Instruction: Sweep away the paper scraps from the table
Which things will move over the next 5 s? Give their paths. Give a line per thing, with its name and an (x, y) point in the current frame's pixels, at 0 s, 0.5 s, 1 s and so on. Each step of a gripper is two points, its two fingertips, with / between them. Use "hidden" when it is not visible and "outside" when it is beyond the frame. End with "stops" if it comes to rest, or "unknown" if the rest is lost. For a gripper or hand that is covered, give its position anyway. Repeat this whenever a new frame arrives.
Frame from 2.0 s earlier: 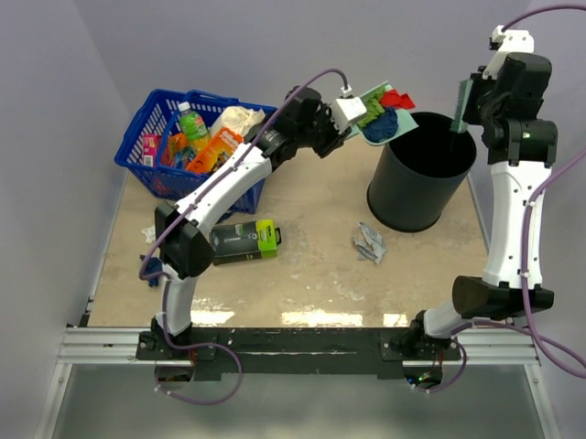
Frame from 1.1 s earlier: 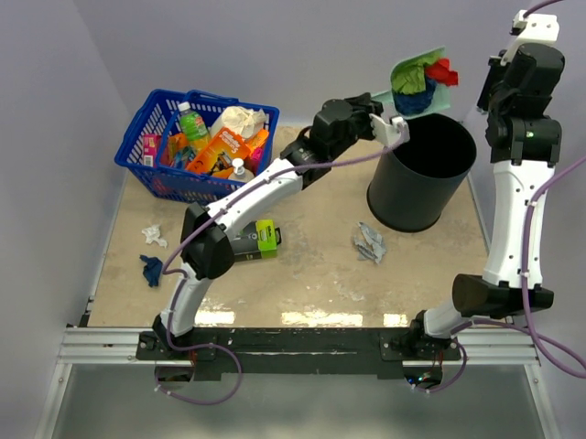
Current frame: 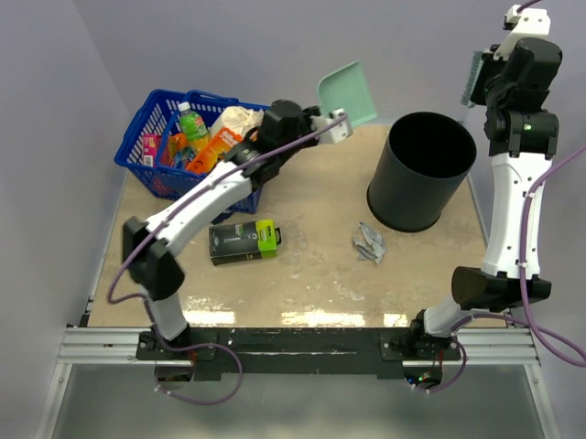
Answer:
mint green dustpan: (344, 97) (310, 210) (307, 241) (317, 253) (322, 248) (323, 221) (337, 180) (358, 125) (378, 100) (408, 115) (416, 87)
mint green hand brush: (477, 80) (390, 92) (379, 182) (369, 229) (354, 236) (354, 198) (389, 125) (457, 91) (474, 86) (500, 70) (499, 66)
grey paper scrap: (370, 243) (370, 243) (370, 243) (361, 244) (332, 245) (320, 224) (332, 184) (352, 130) (373, 110) (405, 134) (416, 157)
robot's left gripper: (305, 115)/(308, 124) (270, 214)/(272, 223) (273, 239)/(273, 248) (284, 244)/(284, 253) (291, 242)/(292, 250) (284, 225)/(286, 233) (297, 184)/(300, 193) (315, 143)/(320, 151) (345, 115)/(350, 124) (374, 110)/(373, 119) (376, 91)/(376, 98)
robot's right gripper: (484, 78)/(486, 78) (388, 97)/(390, 96) (371, 196)/(372, 195) (380, 228)/(381, 227) (352, 234)/(353, 233) (361, 210)/(363, 209) (392, 116)/(394, 115) (463, 89)/(465, 89) (480, 96)/(482, 97) (513, 74)/(516, 75) (513, 70)/(515, 71)

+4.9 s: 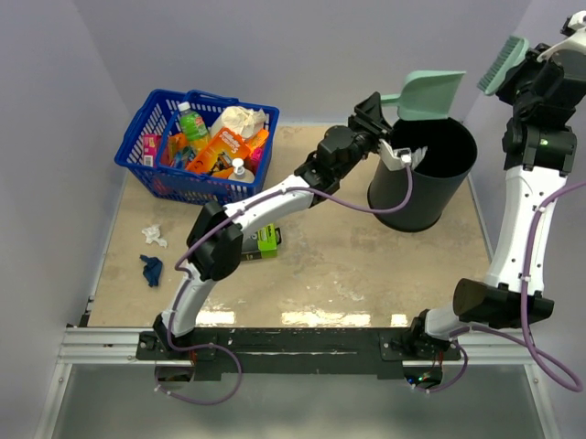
mint green dustpan: (425, 95) (381, 51) (235, 44) (174, 64) (164, 73) (162, 68) (162, 55) (164, 53) (176, 64) (185, 69) (184, 58)
mint green hand brush: (506, 67) (468, 64) (315, 145) (241, 201) (221, 210) (190, 223) (165, 216) (173, 221) (187, 214) (169, 241) (148, 230)
small blue paper scrap: hidden (220, 217) (220, 217) (220, 217) hidden hidden (213, 222) hidden hidden (182, 265) (181, 266)
robot's left gripper: (378, 95)/(377, 102) (337, 78)/(343, 88) (187, 83)/(199, 91) (147, 121)/(160, 126) (134, 127)/(147, 131) (140, 122)/(153, 126) (137, 105)/(150, 110) (141, 107)/(154, 112) (150, 117)/(162, 122) (160, 121)/(172, 126) (159, 110)/(171, 116)
robot's right gripper: (514, 71)/(516, 72) (483, 68)/(485, 69) (327, 139)/(328, 137) (249, 199)/(249, 197) (217, 208)/(216, 207) (204, 222)/(204, 220) (164, 218)/(164, 216) (193, 212)/(192, 210) (215, 215)/(215, 213) (176, 238)/(176, 237) (153, 224)/(153, 222)

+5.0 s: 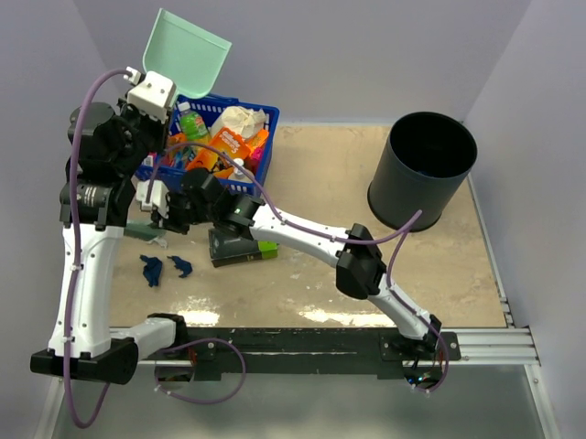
mint green dustpan: (184, 58) (190, 62) (200, 65) (216, 67) (209, 51) (205, 47) (209, 52) (219, 60) (223, 51) (227, 50) (234, 53)
mint green hand brush: (147, 230) (153, 244) (168, 256) (196, 265) (159, 217) (151, 213) (162, 244) (195, 273) (187, 274) (203, 287) (238, 287)
white paper scrap: (154, 236) (154, 236) (154, 236) (154, 236) (154, 236) (154, 237) (165, 257) (192, 279) (202, 281) (204, 280) (230, 273)
larger blue paper scrap: (151, 270) (153, 272) (167, 275) (199, 279) (199, 279) (199, 279) (199, 279) (212, 295) (217, 304) (220, 304) (246, 307)
small blue paper scrap: (181, 266) (181, 266) (181, 266) hidden (199, 263) (199, 263) (199, 264) (214, 281) (223, 287) (223, 287) hidden
robot's left gripper: (159, 110)/(171, 116) (167, 112)/(179, 117) (173, 117)/(185, 123) (191, 115)/(201, 120) (183, 103)/(193, 109) (177, 97)/(188, 103) (180, 103)/(191, 109) (192, 109)/(202, 115) (196, 100)/(206, 106) (198, 99)/(207, 105) (204, 98)/(213, 104)
robot's right gripper: (153, 224)/(153, 222) (144, 226)/(145, 225) (189, 252)/(191, 252) (209, 253)/(210, 252) (173, 212)/(173, 210) (163, 213)/(163, 212) (168, 245)/(167, 243) (204, 266)/(203, 265) (199, 264)/(197, 263) (214, 279)/(213, 278) (242, 282)/(240, 281)

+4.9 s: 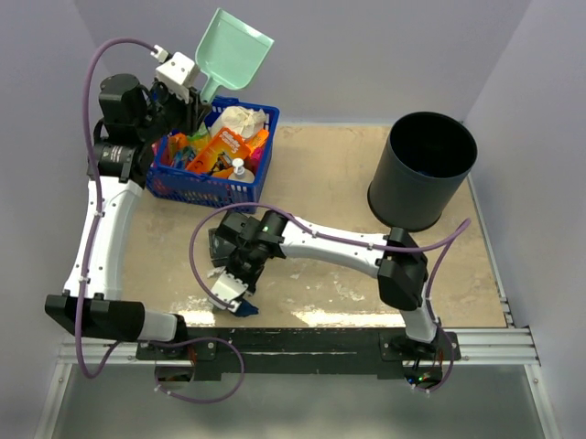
mint green dustpan: (231, 53) (254, 56) (238, 65) (221, 67) (248, 109) (283, 161) (286, 237) (290, 275) (302, 271) (303, 258) (297, 262)
mint green hand brush: (230, 290) (300, 263) (299, 258) (278, 270) (302, 252) (336, 226) (367, 203) (378, 212) (358, 234) (342, 230) (365, 234)
white paper scrap: (218, 274) (312, 261) (339, 254) (349, 252) (352, 248) (356, 243) (356, 243) (356, 243) (340, 247) (315, 250) (307, 264)
larger blue paper scrap: (242, 307) (280, 306) (283, 306) (283, 306) (303, 289) (328, 269) (329, 268) (329, 268) (331, 270) (324, 267) (333, 263)
small blue paper scrap: hidden (320, 281) (324, 280) (325, 279) (337, 279) (350, 280) stops
robot's left gripper: (202, 99)/(212, 105) (222, 99)/(230, 105) (218, 122)/(226, 129) (191, 110)/(202, 116) (198, 115)/(207, 123) (241, 169)/(245, 179) (255, 243)/(253, 253) (249, 263)/(248, 271) (265, 260)/(265, 269) (273, 253)/(274, 262) (261, 252)/(262, 261)
robot's right gripper: (237, 282)/(236, 281) (305, 258)/(304, 257) (322, 234)/(322, 232) (289, 250)/(290, 249) (306, 254)/(307, 253) (349, 219)/(350, 218) (382, 194)/(384, 193) (386, 201)/(387, 200) (368, 228)/(369, 228) (345, 227)/(347, 227) (373, 224)/(375, 223)

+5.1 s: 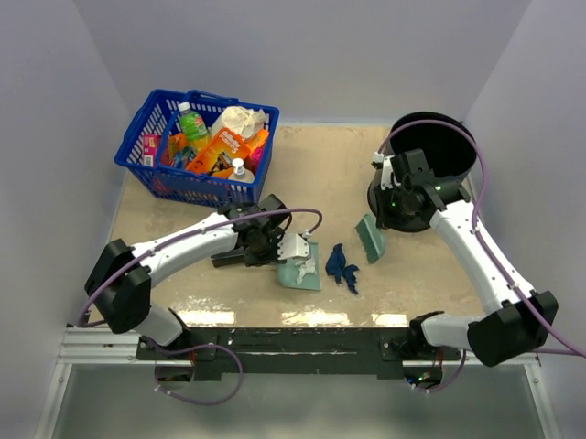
mint green dustpan: (296, 264) (303, 260) (310, 256) (318, 253) (307, 264) (309, 271) (320, 263) (320, 245) (327, 237) (324, 232) (320, 233)
mint green hand brush: (372, 236) (371, 234) (370, 231) (369, 229) (379, 233) (370, 246) (350, 241) (358, 236) (362, 221) (365, 228) (382, 228)
white paper scrap: (306, 268) (308, 265) (310, 263) (312, 260) (303, 266) (307, 271) (310, 267) (310, 255) (316, 248) (312, 244) (312, 245)
larger blue paper scrap: (336, 262) (335, 256) (334, 249) (333, 242) (327, 255) (328, 263) (325, 261) (328, 246) (333, 231) (330, 235) (335, 238)
small blue paper scrap: (351, 278) (351, 275) (351, 272) (352, 269) (352, 269) (349, 268) (337, 262) (346, 269) (342, 305) stops
robot's left gripper: (260, 256)/(260, 265) (266, 262)/(266, 271) (275, 261)/(276, 270) (278, 253)/(279, 261) (265, 260)/(264, 269) (273, 261)/(273, 269) (284, 257)/(285, 265) (279, 254)/(282, 263) (286, 248)/(289, 257) stops
robot's right gripper: (379, 225)/(381, 225) (370, 245)/(372, 245) (363, 237)/(364, 237) (378, 218)/(380, 217) (385, 218)/(387, 218) (374, 233)/(375, 233) (355, 232)/(356, 232) (369, 228)/(371, 228) (372, 209)/(374, 208) (373, 217)/(375, 216) (391, 216)/(393, 215)

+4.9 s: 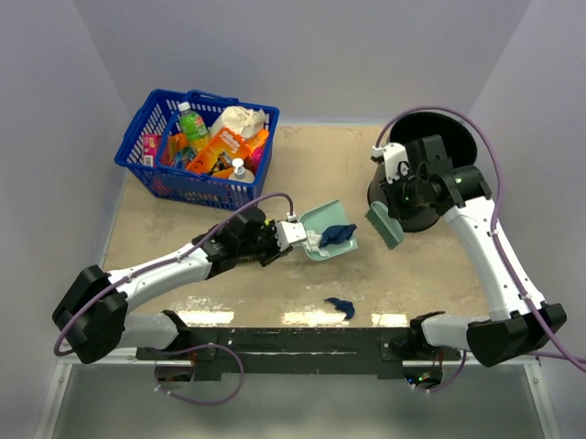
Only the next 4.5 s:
mint green dustpan: (323, 231) (300, 248) (280, 265) (277, 270) (290, 262) (301, 265) (311, 264) (319, 263) (322, 261) (323, 255)
mint green hand brush: (385, 222) (357, 271) (347, 290) (346, 241) (355, 236) (358, 240) (353, 244) (348, 247) (353, 234) (353, 199)
white paper scrap: (315, 242) (290, 261) (269, 278) (267, 279) (281, 269) (293, 270) (302, 267) (310, 265) (313, 267) (315, 264)
larger blue paper scrap: (338, 235) (312, 255) (293, 274) (291, 280) (305, 273) (317, 273) (323, 272) (329, 271) (336, 268) (339, 265)
small blue paper scrap: (342, 307) (342, 307) (342, 300) (341, 255) (340, 253) (339, 254) (337, 258) (335, 262) (338, 256) (341, 252)
robot's left gripper: (284, 244)/(287, 252) (257, 252)/(259, 261) (236, 267)/(237, 277) (237, 267)/(237, 277) (252, 260)/(252, 269) (264, 260)/(265, 269) (276, 260)/(277, 268) (280, 264)/(281, 272) (284, 263)/(285, 271) (287, 259)/(287, 268)
robot's right gripper: (392, 213)/(393, 212) (369, 254)/(369, 252) (349, 282)/(349, 280) (349, 231)/(349, 230) (359, 226)/(361, 225) (360, 231)/(361, 230) (353, 235)/(355, 234) (351, 236)/(353, 235) (357, 225)/(359, 224) (362, 204)/(364, 202)

